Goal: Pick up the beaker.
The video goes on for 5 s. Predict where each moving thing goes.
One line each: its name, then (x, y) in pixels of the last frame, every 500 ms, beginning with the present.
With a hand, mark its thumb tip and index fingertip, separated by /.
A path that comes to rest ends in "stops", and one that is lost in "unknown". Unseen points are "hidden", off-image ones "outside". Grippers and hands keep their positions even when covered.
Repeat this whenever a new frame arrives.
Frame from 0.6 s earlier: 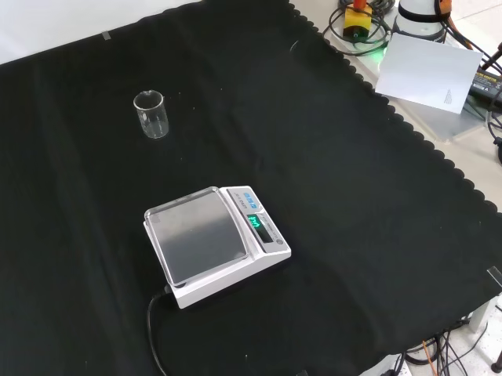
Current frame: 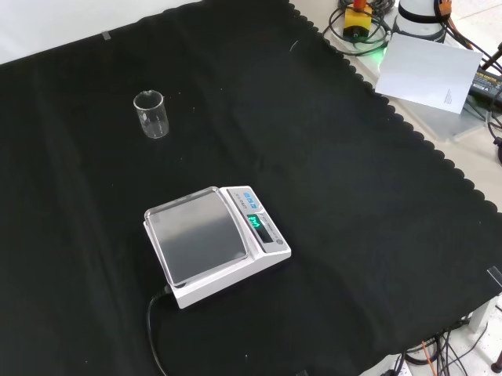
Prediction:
white robot hand: outside outside (253, 41)/(187, 9) (204, 47)/(143, 18) (181, 52)/(122, 22) (171, 86)/(112, 61) (162, 107)/(104, 84) (161, 117)/(105, 97) (163, 122)/(110, 107) (162, 125)/(122, 115) (161, 124)/(134, 113)

